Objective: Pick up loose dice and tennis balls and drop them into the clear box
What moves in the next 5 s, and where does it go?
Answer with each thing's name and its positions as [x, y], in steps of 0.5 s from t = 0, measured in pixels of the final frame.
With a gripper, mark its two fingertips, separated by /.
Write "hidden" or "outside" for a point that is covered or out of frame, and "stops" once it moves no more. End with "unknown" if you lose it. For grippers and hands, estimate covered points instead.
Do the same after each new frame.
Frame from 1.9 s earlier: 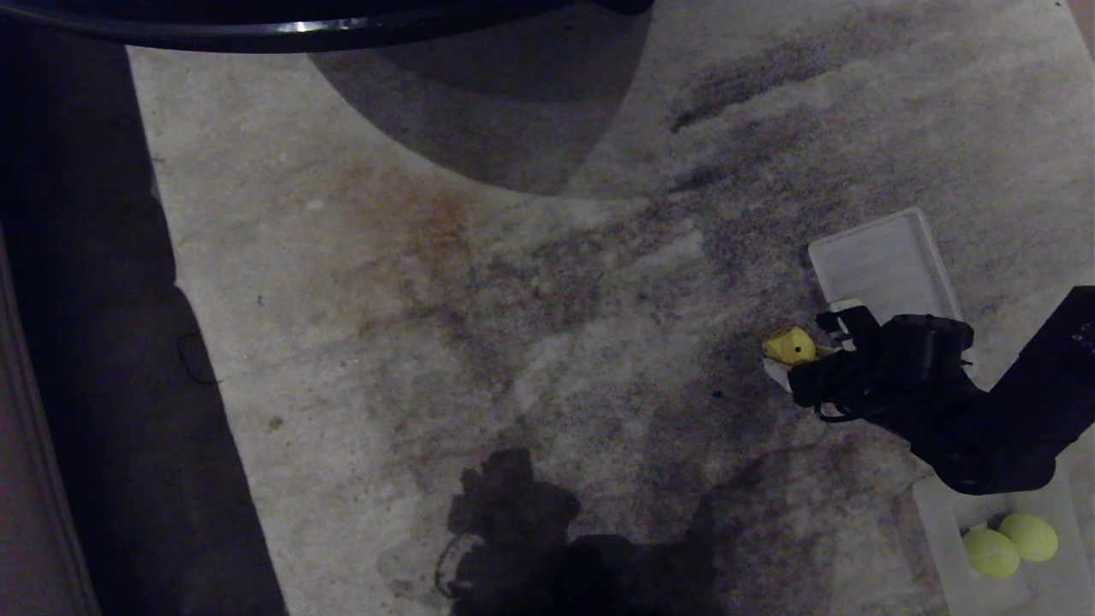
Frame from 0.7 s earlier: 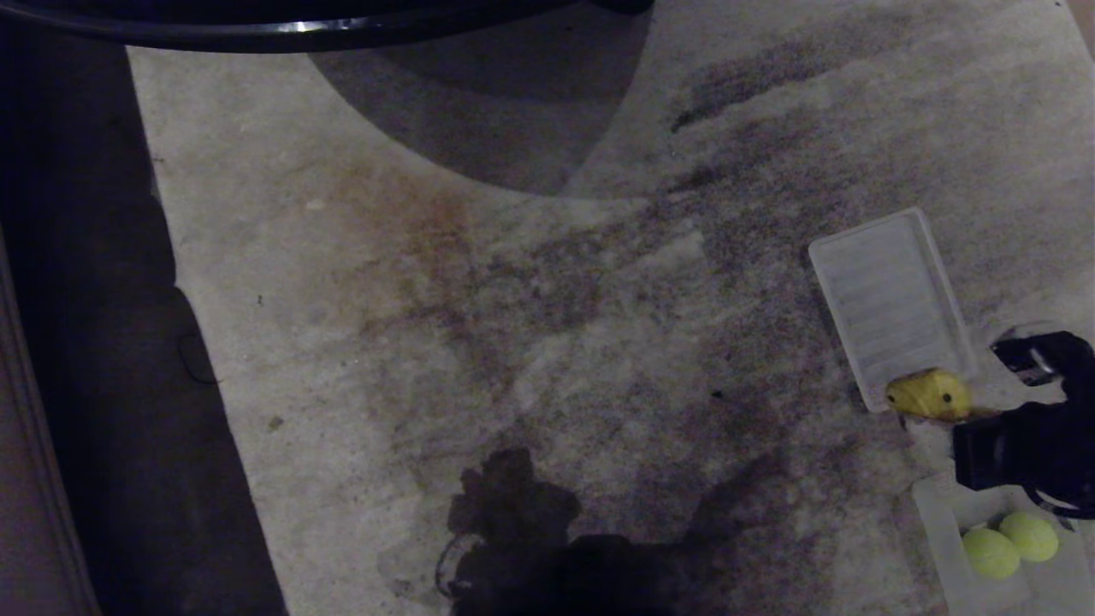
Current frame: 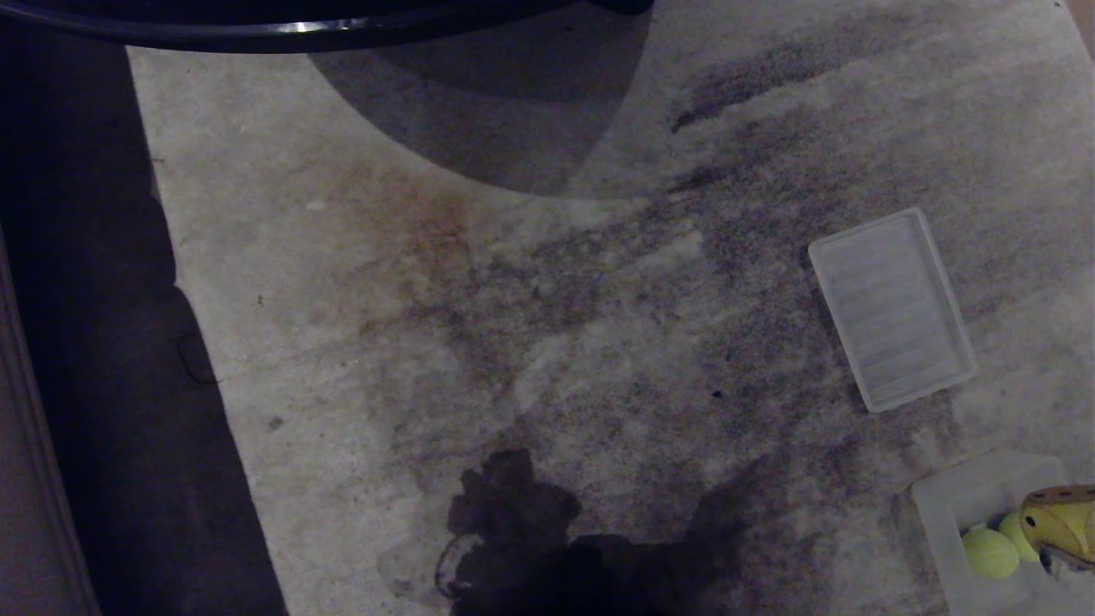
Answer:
yellow die: [1064, 524] [1071, 606] [1078, 609] [1081, 604] hidden hidden hidden hidden hidden hidden hidden
yellow-green tennis ball: [1028, 537] [1028, 537] [1028, 537] [1028, 537] [1028, 537] [1028, 528] [1023, 484] [999, 441] [963, 392] [853, 307] [818, 287]
robot's right gripper: [1056, 551]/outside outside outside outside outside stops

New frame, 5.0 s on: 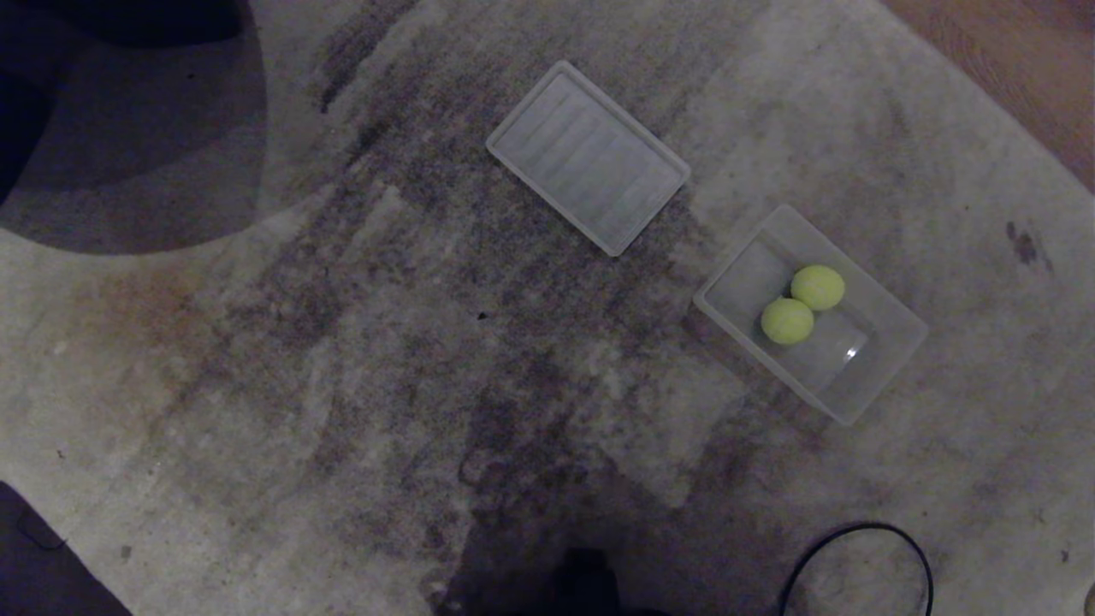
yellow die: hidden hidden [999, 417] [933, 384] [867, 351] [832, 334] [832, 334] [832, 334] [832, 334] [831, 334] [816, 346]
yellow-green tennis ball: [818, 287] [818, 287] [818, 287] [816, 286] [815, 285] [812, 282] [808, 279] [808, 279] [808, 279] [807, 280] [794, 293]
robot's right gripper: outside outside [956, 420]/[1006, 431] [875, 339]/[913, 353] [850, 346]/[908, 367] [895, 339]/[953, 361] [1070, 397]/[1072, 398] outside outside stops

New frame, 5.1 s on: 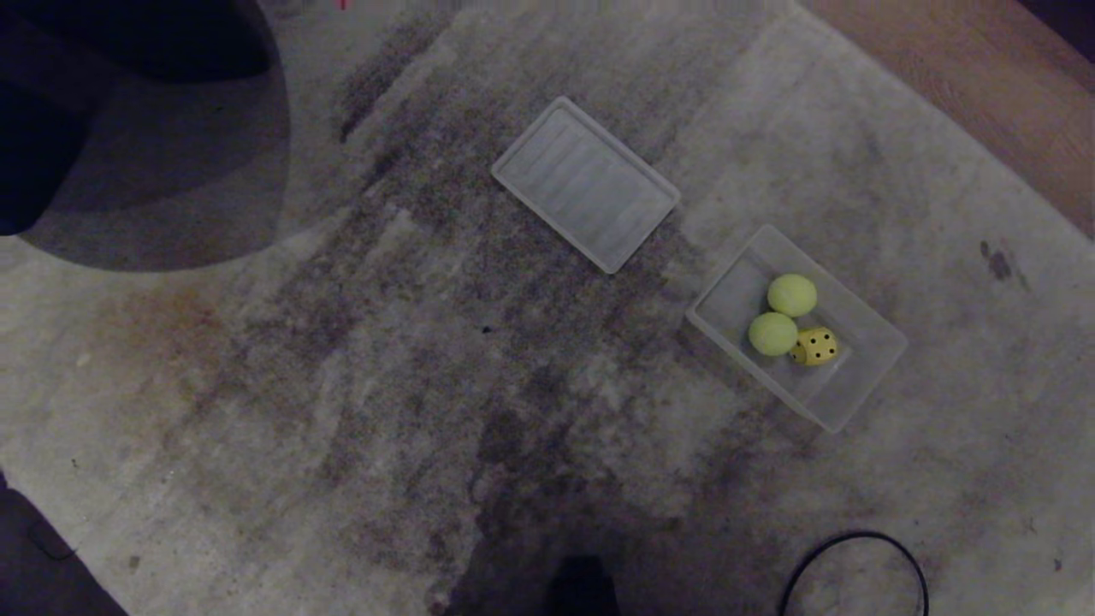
yellow die: [814, 347] [798, 367] [781, 386] [768, 406] [759, 427] [752, 450] [748, 473] [744, 496] [742, 522] [741, 538] [792, 569]
red die: hidden hidden [91, 84] [149, 123] [200, 164] [241, 201] [272, 234] [298, 265] [317, 294] [328, 312] [394, 301]
yellow-green tennis ball: [792, 294] [775, 318] [758, 341] [746, 364] [736, 387] [728, 411] [724, 435] [720, 459] [718, 484] [716, 501] [767, 529]

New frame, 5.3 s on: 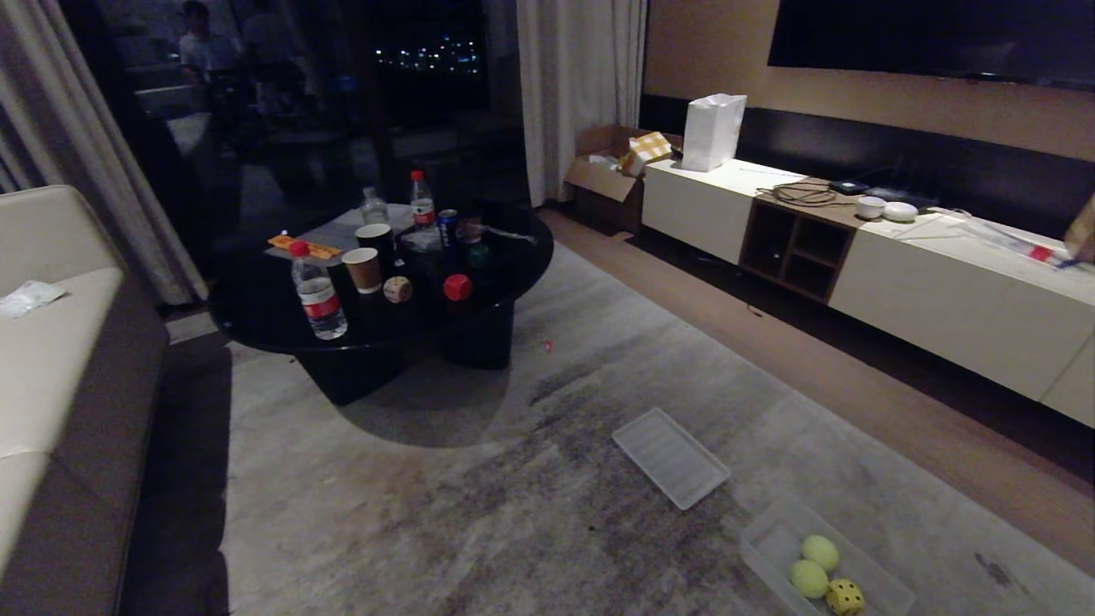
red die: [457, 287] [577, 283] [683, 280] [698, 293] [715, 317] [732, 345] [753, 379] [780, 423] [816, 480] [831, 504] [840, 518]

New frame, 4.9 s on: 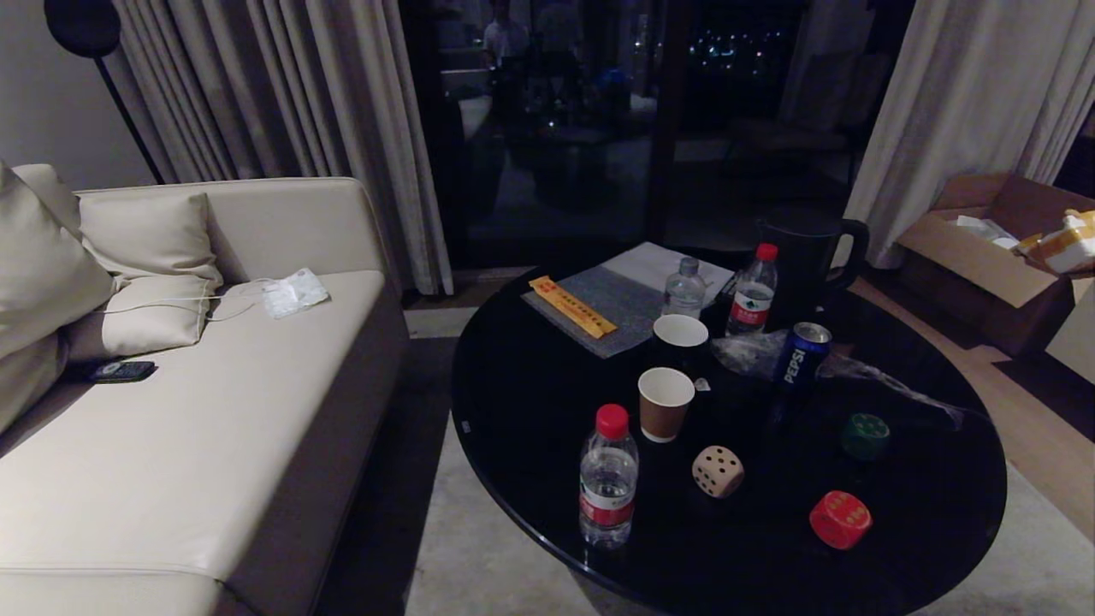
robot's right gripper: outside [1059, 479]/[1061, 479] [862, 467]/[910, 462] [827, 502]/[897, 498] [804, 493]/[879, 494] [798, 496]/[874, 500] [809, 517]/[869, 519] [818, 523]/[856, 524] [819, 522]/[867, 523] [803, 510]/[871, 515] [803, 504]/[850, 505]

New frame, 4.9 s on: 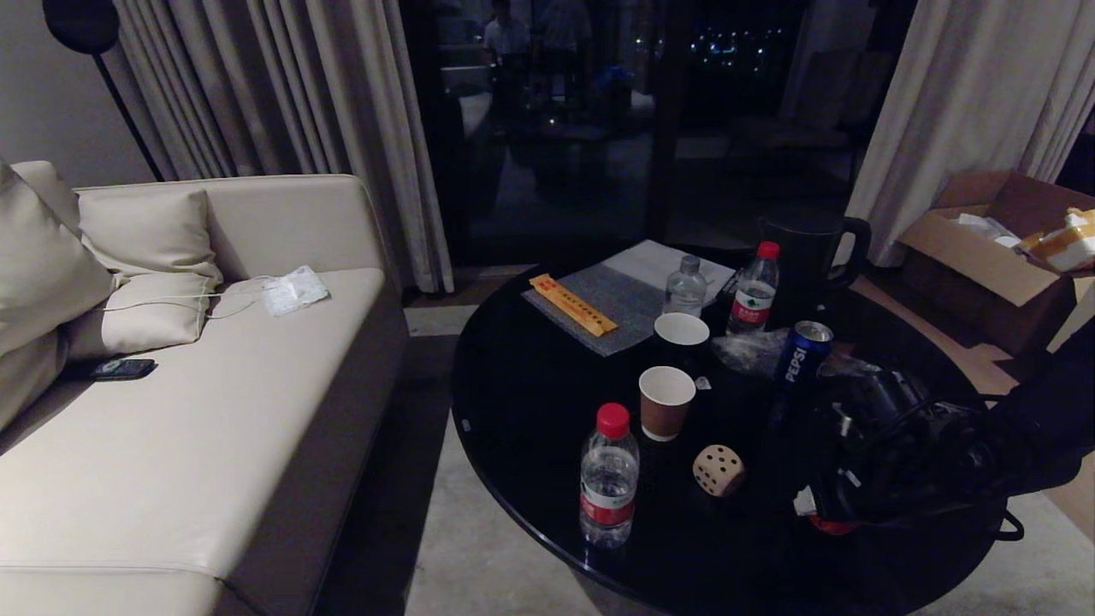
red die: [832, 510] [832, 504] [890, 464] hidden hidden hidden hidden hidden [1085, 613] hidden hidden
robot's right gripper: [800, 504]/[854, 505] [810, 502]/[849, 503] [856, 457]/[901, 460] [1019, 464]/[1083, 472] outside outside outside outside outside outside outside

